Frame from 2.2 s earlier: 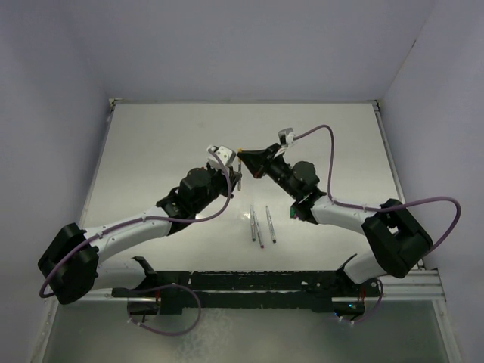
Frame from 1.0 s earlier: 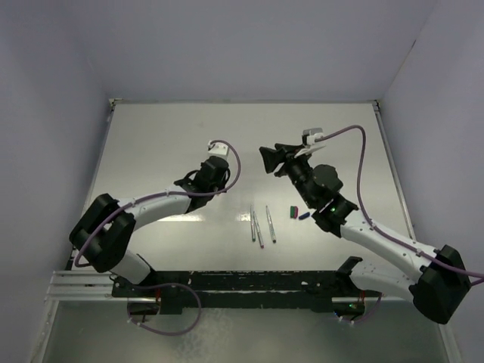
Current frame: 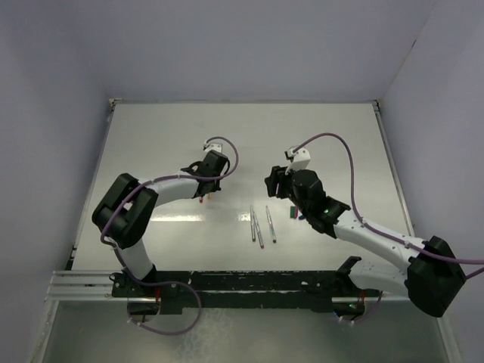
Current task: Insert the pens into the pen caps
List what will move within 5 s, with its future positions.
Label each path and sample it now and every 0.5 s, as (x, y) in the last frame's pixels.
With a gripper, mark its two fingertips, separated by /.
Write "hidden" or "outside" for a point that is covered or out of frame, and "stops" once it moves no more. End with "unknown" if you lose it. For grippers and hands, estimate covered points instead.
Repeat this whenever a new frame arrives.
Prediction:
white pen with green end: (253, 223) (253, 223) (253, 223) (253, 223) (253, 223) (252, 223) (251, 223) (248, 222) (244, 220) stops
robot's left gripper: (211, 184)/(211, 184) (211, 177)/(214, 177) (232, 188)/(238, 190) (244, 207)/(253, 212) (246, 219)/(255, 226) (246, 222)/(255, 228) (246, 222)/(255, 228) (241, 225)/(247, 229) (240, 229)/(241, 230) stops
robot's right gripper: (266, 179)/(280, 175) (264, 187)/(278, 184) (288, 183)/(304, 185) (299, 182)/(314, 186) (300, 183)/(314, 186) (299, 183)/(314, 186) (297, 183)/(312, 187) (295, 194)/(307, 196) (288, 201)/(299, 202) (284, 198)/(294, 199) (282, 199)/(293, 200)

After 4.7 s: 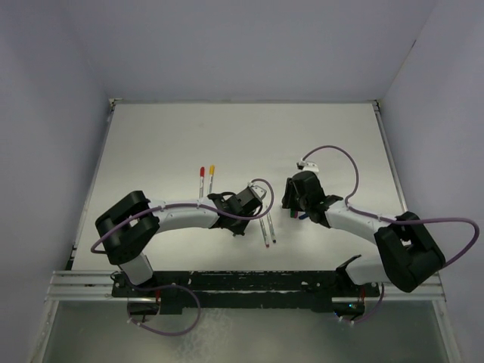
green pen cap: (292, 212) (292, 212) (292, 212) (291, 213) (288, 214) (286, 217) (283, 220) hidden hidden hidden hidden
robot's right gripper: (283, 199)/(294, 200) (282, 200)/(293, 200) (283, 201)/(293, 202) (281, 208)/(292, 209) (279, 209)/(288, 210) (272, 213)/(281, 214) (273, 218)/(282, 220) (276, 230)/(284, 232) (277, 229)/(285, 231) (278, 227)/(286, 228) (278, 225)/(282, 225)

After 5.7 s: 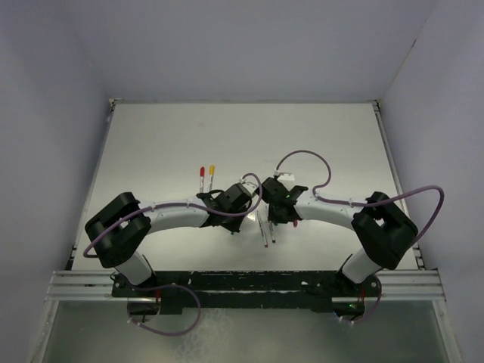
white pen with green end: (241, 218) (240, 215) (238, 210) (242, 185) (249, 179) (255, 176) stops
green pen cap: hidden hidden hidden hidden hidden (274, 141) (266, 148) stops
robot's left gripper: (238, 227)/(238, 227) (237, 225)/(237, 225) (235, 220)/(236, 220) (238, 193)/(239, 193) (243, 185)/(243, 186) (254, 186)/(254, 186) stops
robot's right gripper: (277, 222)/(277, 222) (284, 224)/(284, 224) (295, 213)/(295, 213) (294, 163)/(294, 163) (281, 138)/(281, 138) (274, 140)/(274, 140) (265, 148)/(265, 148) stops

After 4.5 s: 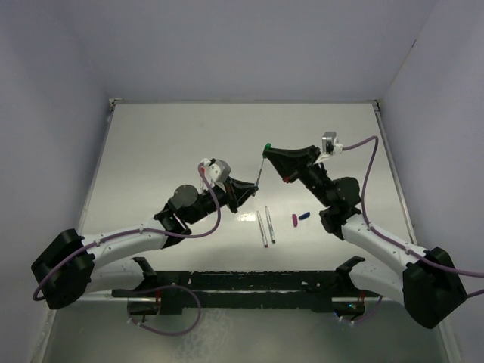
white pen with green end: (259, 177) (259, 177) (258, 176) (258, 176) (255, 171) (252, 167) (246, 160) (234, 151) hidden (225, 173) (224, 178)
green pen cap: (267, 150) (266, 149) (265, 149) (264, 149) (258, 147) (253, 146) (245, 140) (235, 131) hidden hidden hidden
robot's left gripper: (257, 185)/(257, 186) (257, 186)/(257, 186) (256, 186)/(257, 186) (256, 185)/(257, 185) (255, 182)/(255, 183) (252, 176)/(253, 176) (246, 167)/(246, 167) (234, 164)/(234, 164) (230, 154)/(231, 154) (228, 175)/(228, 175) (224, 187)/(225, 187)
robot's right gripper: (266, 149)/(266, 149) (265, 149)/(265, 149) (264, 149)/(264, 149) (264, 149)/(264, 149) (259, 152)/(259, 152) (252, 151)/(252, 151) (241, 147)/(241, 147) (234, 151)/(237, 149) (247, 150)/(257, 148) (273, 154)/(285, 153) (269, 164)/(282, 163)

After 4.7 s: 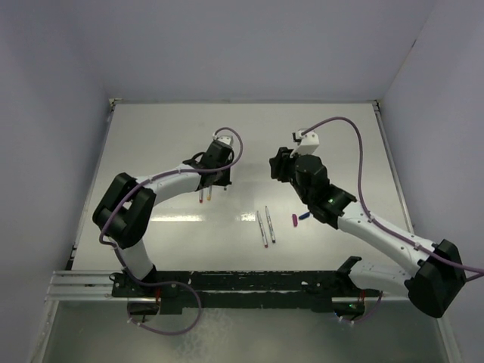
white pen with green end: (225, 173) (222, 182) (220, 188) (220, 188) (220, 188) (220, 188) (220, 188) (220, 188) hidden (220, 188) (220, 188)
white pen with magenta end: (262, 229) (262, 229) (262, 229) (262, 229) (262, 229) (262, 229) (261, 229) (256, 218) (269, 190) (265, 185) (259, 180)
magenta pen cap: (295, 220) (295, 220) (295, 220) (295, 220) hidden hidden hidden hidden (293, 210) stops
white pen with blue end: (271, 225) (271, 225) (271, 225) (271, 225) (271, 225) (271, 225) hidden (281, 222) stops
robot's left gripper: (227, 180)/(227, 180) (222, 191)/(223, 191) (218, 193)/(222, 193) (220, 178)/(225, 178) (216, 185)/(222, 185) (216, 187)/(222, 188) (217, 187)/(223, 187) (217, 188)/(222, 189) (228, 185)/(234, 187) (250, 184)/(256, 188) (254, 183)/(260, 187)
robot's right gripper: (271, 158)/(283, 158) (269, 165)/(281, 164) (267, 167)/(279, 166) (263, 194)/(273, 191) (254, 214)/(259, 212) (256, 220)/(261, 217) (257, 221)/(257, 221) (250, 214)/(250, 214) (269, 179)/(269, 179) (265, 175)/(265, 175) (259, 171)/(259, 171)

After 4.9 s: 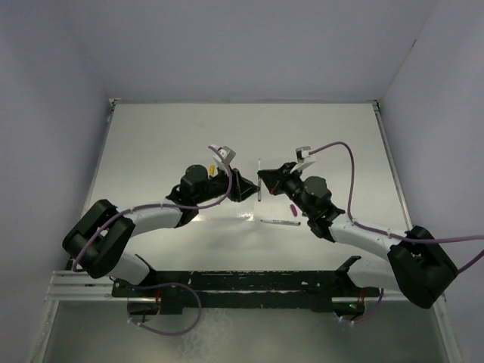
white pen with magenta end: (259, 180) (256, 181) (252, 182) (244, 186) (249, 198) stops
robot's left gripper: (254, 183)/(260, 188) (257, 182)/(261, 185) (258, 181)/(258, 181) (248, 185)/(248, 185) (253, 200)/(253, 200) stops
robot's right gripper: (260, 171)/(260, 171) (256, 171)/(256, 171) (254, 173)/(254, 173) (268, 169)/(274, 167) (286, 200)/(294, 200) (288, 211)/(296, 211) (289, 206)/(296, 205) (291, 205)/(298, 205) (288, 208)/(295, 208) (289, 205)/(289, 205) (282, 171)/(282, 171)

